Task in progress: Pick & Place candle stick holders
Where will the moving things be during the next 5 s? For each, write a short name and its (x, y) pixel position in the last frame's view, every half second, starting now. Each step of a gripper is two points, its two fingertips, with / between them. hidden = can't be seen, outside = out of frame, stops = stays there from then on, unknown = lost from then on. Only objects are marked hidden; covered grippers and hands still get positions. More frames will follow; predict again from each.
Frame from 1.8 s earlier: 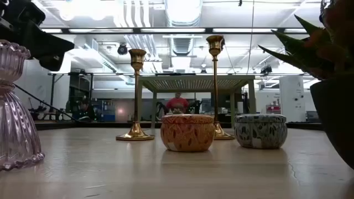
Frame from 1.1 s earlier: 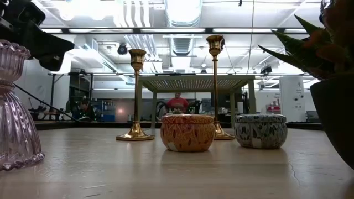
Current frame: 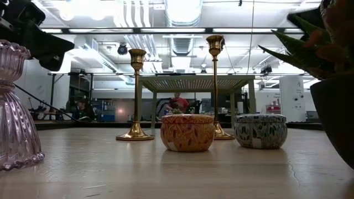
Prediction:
tall brass candlestick holder: (216, 88) (216, 88) (216, 88) (216, 88) (216, 87) (214, 51) (225, 31) (226, 39) (224, 50) (223, 58) (223, 59)
robot's right gripper: (283, 37)/(282, 37) (259, 67)/(257, 71) (223, 79)/(223, 81) (205, 82)/(208, 83) (206, 82)/(206, 82) (207, 38)/(207, 38) (224, 23)/(224, 23) (225, 46)/(225, 46) (215, 56)/(216, 56) (219, 58)/(219, 58) (220, 59)/(220, 59)

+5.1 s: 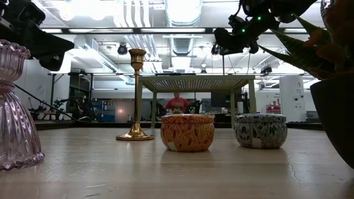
robot's right gripper: (220, 59)/(220, 59) (219, 63)/(221, 63) (226, 68)/(231, 69) (219, 43)/(219, 48) (193, 38)/(190, 47) (148, 55)/(151, 65) (134, 58)/(139, 67) (134, 62)/(139, 68) (135, 63)/(138, 67) (136, 64)/(138, 67) (141, 77)/(144, 81)

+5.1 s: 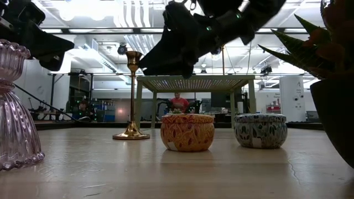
short brass candlestick holder: (132, 95) (132, 95) (132, 95) (132, 90) (146, 69) (181, 35) (194, 45) (196, 54) (196, 61) stops
robot's right gripper: (141, 77)/(145, 82) (133, 97)/(139, 100) (122, 97)/(129, 99) (126, 92)/(127, 93) (139, 41)/(139, 42) (181, 24)/(181, 25) (195, 47)/(196, 47) (192, 54)/(192, 54) (193, 61)/(194, 61) (194, 63)/(195, 63) (193, 66)/(196, 66)

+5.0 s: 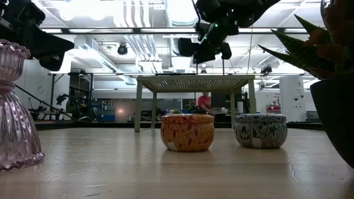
robot's right gripper: (193, 66)/(196, 66) (194, 75)/(201, 75) (194, 82)/(197, 82) (197, 86)/(197, 86) (200, 88)/(200, 88) (199, 87)/(199, 87) (200, 85)/(200, 85) (211, 57)/(211, 57) (271, 28)/(271, 28) outside outside

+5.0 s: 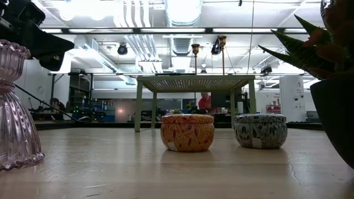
amber glass candlestick holder: hidden hidden hidden hidden hidden hidden (300, 32) (253, 41) (232, 54) (228, 61) (231, 65)
robot's right gripper: outside outside outside outside outside outside (298, 32)/(300, 40) (247, 38)/(253, 44) (231, 54)/(237, 58) (226, 62)/(232, 64) (227, 66)/(233, 67)

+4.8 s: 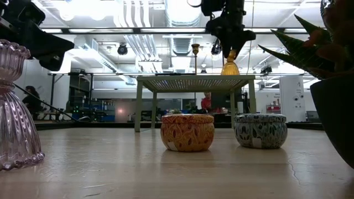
robot's right gripper: (226, 64)/(232, 66) (225, 67)/(231, 68) (225, 67)/(231, 68) (223, 65)/(231, 67) (228, 50)/(236, 53) (238, 38)/(240, 40) (237, 60)/(237, 60) (232, 65)/(232, 65) (228, 65)/(228, 65) (227, 72)/(227, 72) (226, 71)/(226, 71)

